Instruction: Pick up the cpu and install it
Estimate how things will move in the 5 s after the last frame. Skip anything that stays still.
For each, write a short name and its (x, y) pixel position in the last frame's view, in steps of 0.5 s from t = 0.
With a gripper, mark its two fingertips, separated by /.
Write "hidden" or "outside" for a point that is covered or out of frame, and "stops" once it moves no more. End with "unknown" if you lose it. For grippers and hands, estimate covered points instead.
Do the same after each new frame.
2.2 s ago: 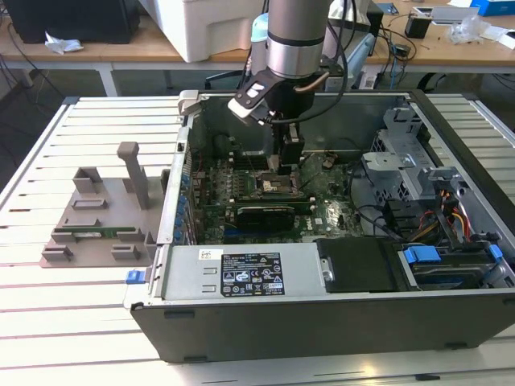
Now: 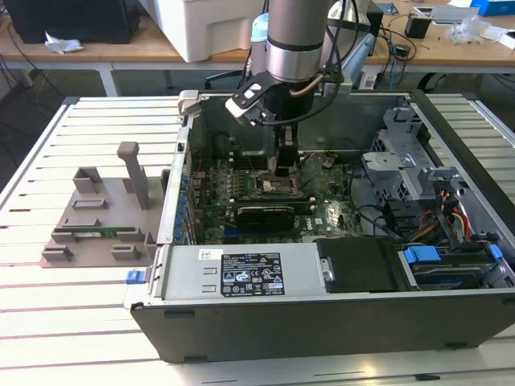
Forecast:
square silver CPU: (279, 165) (279, 168) (279, 171) (279, 175) (277, 178) (277, 180) stops
gripper: (281, 175)/(279, 159) (280, 178)/(279, 161) (280, 181)/(278, 165) (279, 184)/(278, 168) (278, 186)/(276, 170) (276, 188)/(274, 172) stops

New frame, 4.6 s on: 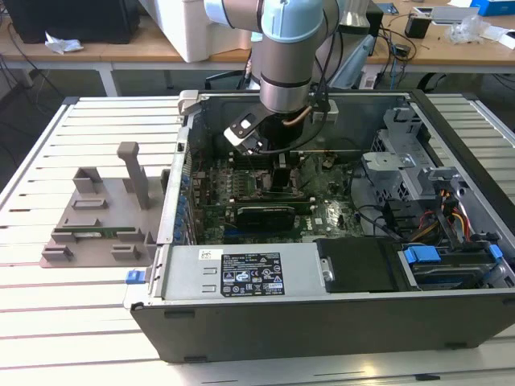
gripper: (275, 193)/(273, 175) (275, 190)/(273, 172) (275, 187)/(273, 174) (274, 182)/(274, 180) (276, 182)/(276, 182) (283, 183)/(283, 183) (286, 174)/(286, 174) (287, 168)/(287, 168) (288, 162)/(288, 162) (288, 159)/(288, 159) (289, 156)/(289, 156)

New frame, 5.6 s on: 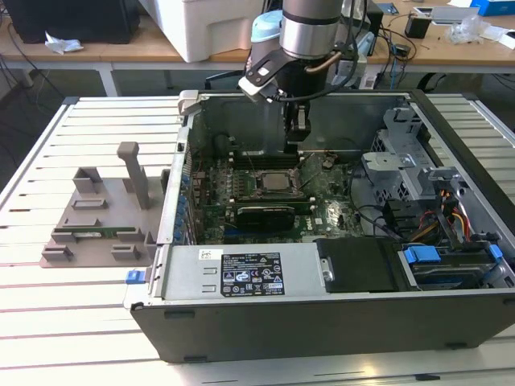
gripper: (289, 151)/(289, 151) (290, 146)/(290, 146) (291, 140)/(291, 140) (291, 140)/(291, 139) (292, 139)/(292, 139) (310, 139)/(310, 139) (325, 139)/(325, 139) (336, 141)/(336, 141) (336, 146)/(336, 145) (335, 150)/(335, 150) (334, 156)/(333, 156)

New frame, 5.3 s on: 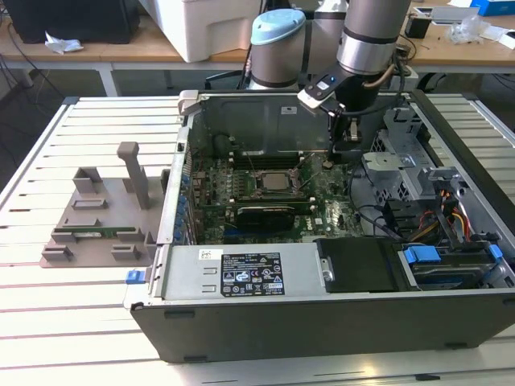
metal CPU socket load plate: (308, 170) (308, 169) (307, 169) (306, 169) (303, 167) (300, 167) (298, 166) (296, 166) (290, 171) (284, 175) (278, 179)
gripper: (332, 161)/(332, 161) (330, 164)/(330, 164) (325, 165)/(325, 165) (322, 165)/(322, 165) (318, 165)/(318, 165) (315, 165)/(315, 165) (312, 165)/(312, 165) (309, 166)/(309, 165) (306, 166)/(306, 165) (302, 166)/(302, 165) (299, 166)/(299, 166)

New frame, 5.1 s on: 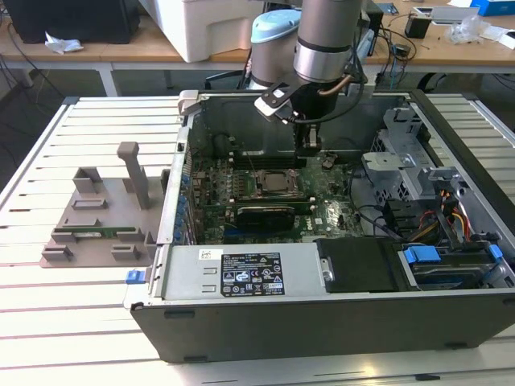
gripper: (299, 166)/(299, 166) (293, 167)/(293, 167) (289, 168)/(289, 168) (285, 170)/(285, 170) (280, 174)/(280, 174) (260, 180)/(260, 180) (256, 182)/(256, 182) (261, 182)/(261, 182) (273, 182)/(273, 181) (269, 180)/(268, 180) (258, 181)/(258, 181)

